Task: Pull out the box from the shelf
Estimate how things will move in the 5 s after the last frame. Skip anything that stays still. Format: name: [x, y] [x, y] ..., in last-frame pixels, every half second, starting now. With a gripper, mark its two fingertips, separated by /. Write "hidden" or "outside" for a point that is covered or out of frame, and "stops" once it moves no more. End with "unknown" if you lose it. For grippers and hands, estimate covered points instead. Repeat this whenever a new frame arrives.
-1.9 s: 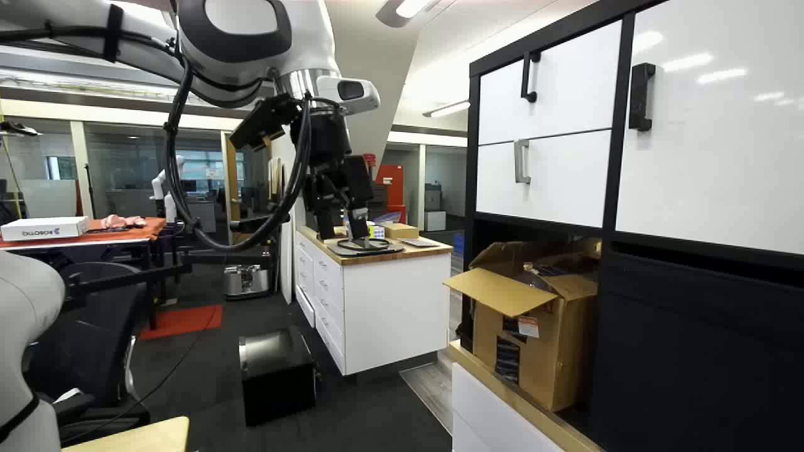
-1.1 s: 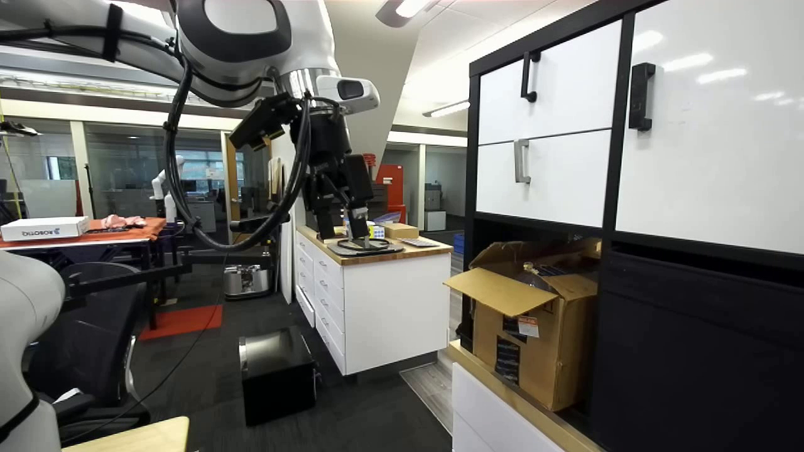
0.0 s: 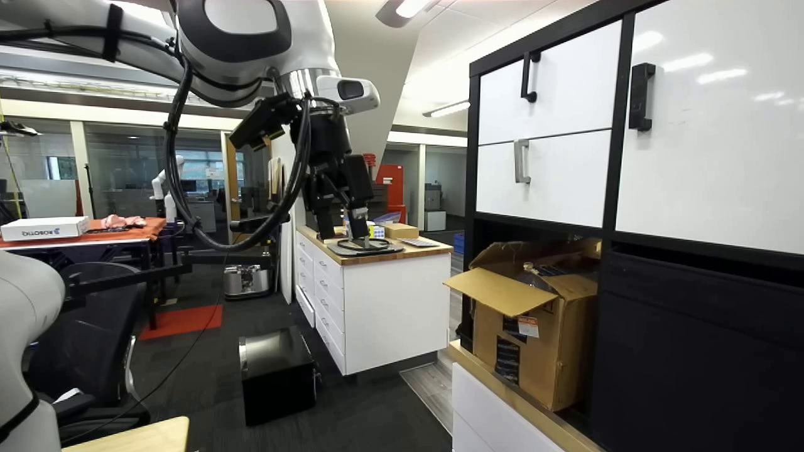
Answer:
gripper: [361, 236]/[331, 238] [361, 236]/[331, 238] [362, 235]/[332, 237] [383, 250]/[350, 252] [407, 262]/[373, 262] [436, 254]/[399, 257] [452, 258]/[412, 263] [451, 258]/[411, 264] [452, 261]/[412, 267] [461, 268]/[421, 275] [482, 256]/[445, 269]

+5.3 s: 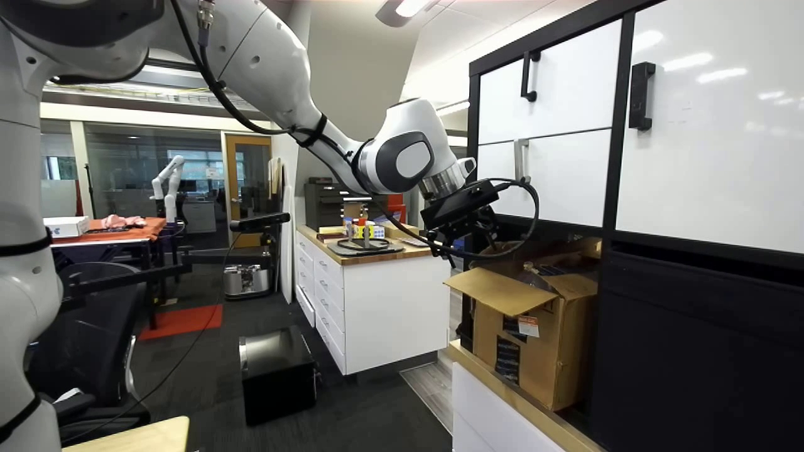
brown cardboard box: [534, 324] [534, 324] [535, 324] [536, 325] [537, 325] [537, 325] [534, 328] [528, 331] [522, 335] [516, 338] [511, 340]
gripper: [492, 250]/[455, 266] [499, 263]/[465, 281] [504, 275]/[471, 293] [501, 284]/[480, 296] [497, 289]/[490, 293] [495, 290]/[489, 293] [491, 293]/[484, 297] [480, 297]/[473, 301] [469, 301]/[462, 305] [457, 305]/[450, 309] [446, 308]/[439, 312]

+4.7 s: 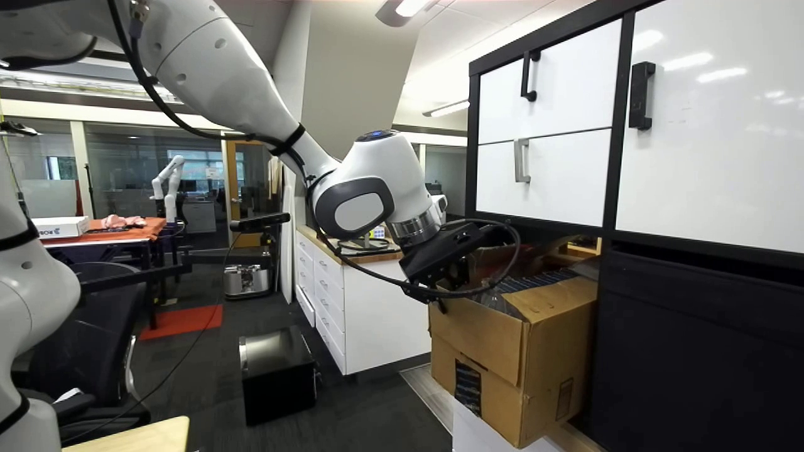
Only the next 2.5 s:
gripper: [451, 307]/[444, 311] [444, 308]/[437, 312] [438, 306]/[431, 310] [438, 298]/[426, 306] [452, 255]/[424, 275] [457, 248]/[415, 267]

